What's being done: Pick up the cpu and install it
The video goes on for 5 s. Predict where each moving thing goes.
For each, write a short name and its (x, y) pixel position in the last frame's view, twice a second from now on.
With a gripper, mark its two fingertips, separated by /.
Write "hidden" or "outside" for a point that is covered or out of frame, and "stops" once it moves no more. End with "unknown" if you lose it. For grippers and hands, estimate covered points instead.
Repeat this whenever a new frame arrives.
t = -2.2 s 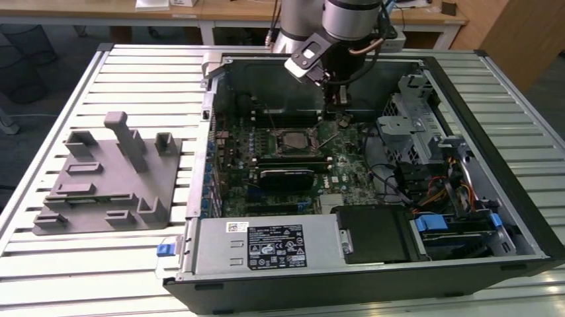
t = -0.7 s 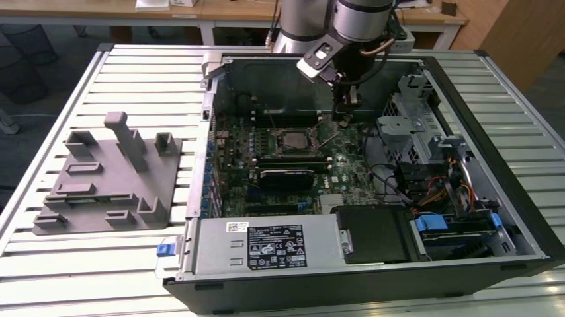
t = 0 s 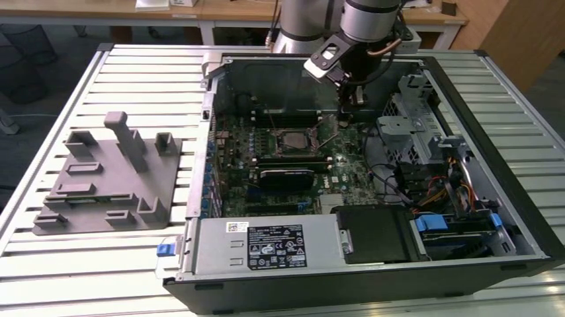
gripper: (342, 127)/(341, 127) (344, 127)/(343, 127) (344, 127)/(344, 127) (345, 128)/(345, 128) (344, 129)/(344, 129) (344, 131)/(344, 130) (342, 131)/(342, 131) (338, 131)/(338, 131) (334, 132)/(334, 132) (331, 132)/(331, 132) (328, 133)/(328, 132)

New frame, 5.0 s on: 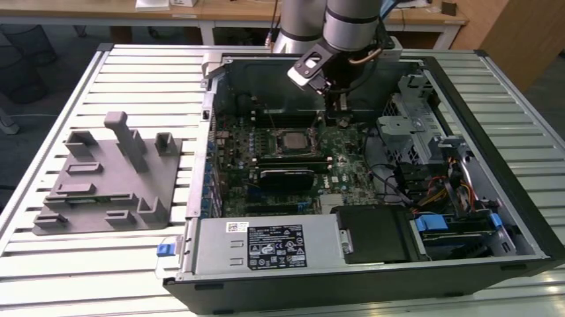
metal CPU socket locking lever: (320, 135) (318, 134) (315, 133) (313, 133) (310, 134) (308, 135) (306, 136) (305, 137) (304, 138) (302, 141) (300, 143)
gripper: (328, 133)/(328, 132) (326, 133)/(326, 133) (322, 134)/(322, 134) (317, 135)/(317, 135) (313, 136)/(313, 135) (306, 137)/(306, 137) (303, 138)/(303, 137) (301, 138)/(301, 138) (299, 141)/(299, 141) (291, 144)/(291, 144) (289, 145)/(289, 145)

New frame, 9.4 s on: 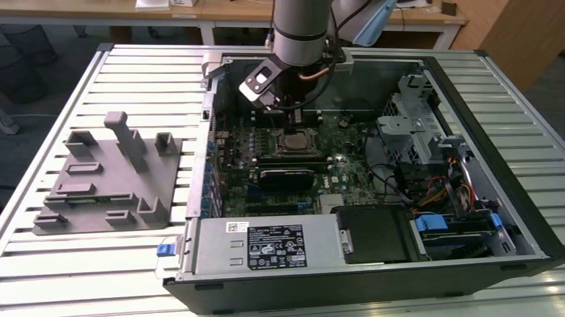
gripper: (290, 142)/(290, 142) (292, 142)/(292, 142) (293, 142)/(293, 142) (294, 142)/(294, 142) (295, 142)/(295, 142) (295, 142)/(295, 141) (295, 141)/(295, 141) (295, 140)/(295, 139) (296, 136)/(296, 136) (296, 130)/(296, 130) (296, 128)/(296, 128)

